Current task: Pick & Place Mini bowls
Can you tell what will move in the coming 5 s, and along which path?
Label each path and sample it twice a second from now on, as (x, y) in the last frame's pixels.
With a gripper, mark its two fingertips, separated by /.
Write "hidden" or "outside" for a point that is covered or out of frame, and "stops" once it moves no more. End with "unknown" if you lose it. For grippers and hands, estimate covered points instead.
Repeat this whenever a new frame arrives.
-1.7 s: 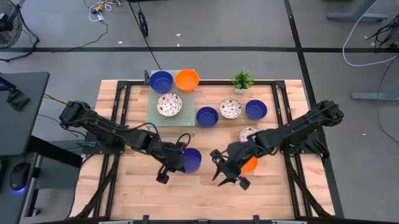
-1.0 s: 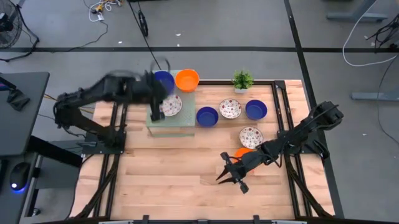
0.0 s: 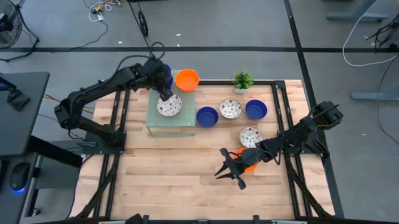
white floral-patterned bowl: (251, 138) (251, 138) (251, 138) (251, 138) (251, 138) (250, 137) (245, 138) (223, 146) (210, 153) (205, 157) (202, 161)
robot's left gripper: (167, 82)/(168, 83) (167, 83)/(168, 84) (168, 77)/(171, 82) (169, 106)/(171, 110) (175, 139)/(175, 144) (174, 141)/(174, 146) (176, 141)/(176, 146) (194, 150)/(193, 155) (202, 153)/(198, 164) (201, 161)/(199, 166) (197, 170)/(197, 170)
robot's right gripper: (216, 178)/(215, 176) (216, 178)/(215, 176) (216, 178)/(215, 176) (223, 153)/(224, 150) (241, 147)/(242, 144) (238, 145)/(242, 139) (238, 143)/(239, 142) (221, 159)/(221, 159) (212, 165)/(212, 165) (210, 167)/(210, 167) (206, 170)/(205, 167)

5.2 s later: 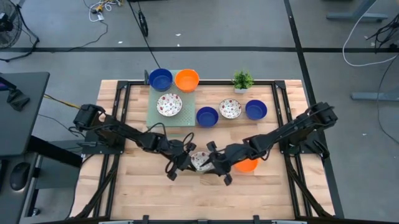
white floral-patterned bowl: (202, 162) (190, 147) (177, 117) (170, 102) stops
robot's left gripper: (196, 171)/(196, 172) (188, 170)/(188, 171) (175, 120)/(175, 121) (171, 109)/(171, 109) (172, 112)/(172, 113) (172, 112)/(172, 113) (173, 110)/(174, 115) (173, 113)/(174, 115) stops
robot's right gripper: (203, 173)/(200, 167) (217, 182)/(213, 175) (217, 177)/(214, 171) stops

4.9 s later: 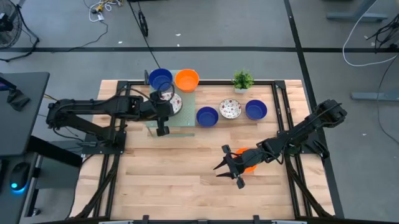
orange bowl: (246, 161) (246, 161) (246, 161) (246, 161) (246, 161) (246, 161) (235, 148) (221, 133) (207, 118) (192, 82) (188, 74)
robot's left gripper: (173, 113)/(173, 113) (174, 110)/(174, 111) (183, 96)/(183, 96) (185, 96)/(185, 96) (179, 101)/(179, 102) (175, 139)/(175, 139) (174, 152)/(174, 152) (174, 152)/(174, 153) (171, 157)/(171, 158) (164, 158)/(164, 159) (164, 159)/(164, 160)
robot's right gripper: (216, 176)/(214, 170) (216, 176)/(214, 170) (216, 176)/(214, 170) (216, 176)/(214, 170) (215, 168)/(214, 161) (236, 171)/(235, 165) (246, 175)/(245, 169) (245, 173)/(245, 171) (214, 146)/(214, 146) (189, 88)/(189, 88) (190, 86)/(190, 85)

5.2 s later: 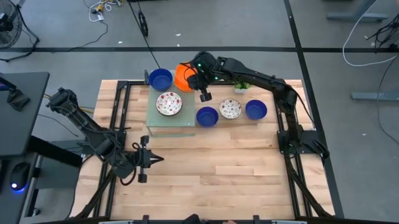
robot's right gripper: (191, 87)/(191, 86) (192, 91)/(192, 90) (190, 89)/(190, 88) (191, 92)/(189, 85) (204, 84)/(204, 83) (202, 85)/(202, 85) (197, 86)/(197, 86) (202, 95)/(202, 95) (210, 126)/(209, 124) stops

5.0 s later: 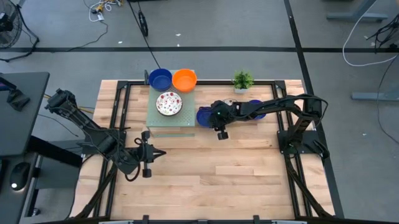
blue bowl: (207, 117) (207, 117) (206, 124) (205, 142) (204, 161) (202, 161) (200, 164) (193, 156) (170, 112) (152, 73) (157, 71)
robot's left gripper: (166, 152)/(166, 153) (166, 152)/(166, 153) (166, 152)/(166, 153) (168, 152)/(168, 153) (188, 163)/(187, 167) (197, 160)/(193, 169) (192, 171)/(191, 172) (189, 179)/(189, 180) (177, 149)/(177, 149) (157, 86)/(157, 86) (162, 78)/(162, 78)
robot's right gripper: (210, 127)/(209, 123) (211, 128)/(210, 124) (212, 128)/(212, 126) (219, 141)/(219, 141) (213, 170)/(213, 169) (212, 170)/(212, 169) (210, 170)/(209, 170) (210, 177)/(205, 171) (223, 188)/(217, 182) (220, 186)/(215, 181) (219, 185)/(215, 180)

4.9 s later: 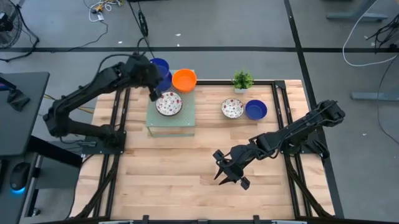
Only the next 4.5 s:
robot's left gripper: (163, 79)/(163, 80) (165, 79)/(165, 80) (166, 81)/(166, 81) (163, 78)/(166, 83) (165, 80)/(165, 81) (164, 80)/(164, 80) (156, 78)/(156, 78) (159, 85)/(159, 85) (163, 79)/(163, 80) (159, 109)/(159, 109)
robot's right gripper: (219, 185)/(215, 180) (219, 185)/(215, 180) (219, 185)/(215, 180) (219, 185)/(215, 180) (219, 185)/(215, 180) (220, 184)/(215, 179) (220, 184)/(216, 179) (217, 179)/(214, 174) (216, 170)/(213, 165) (235, 137)/(236, 131)

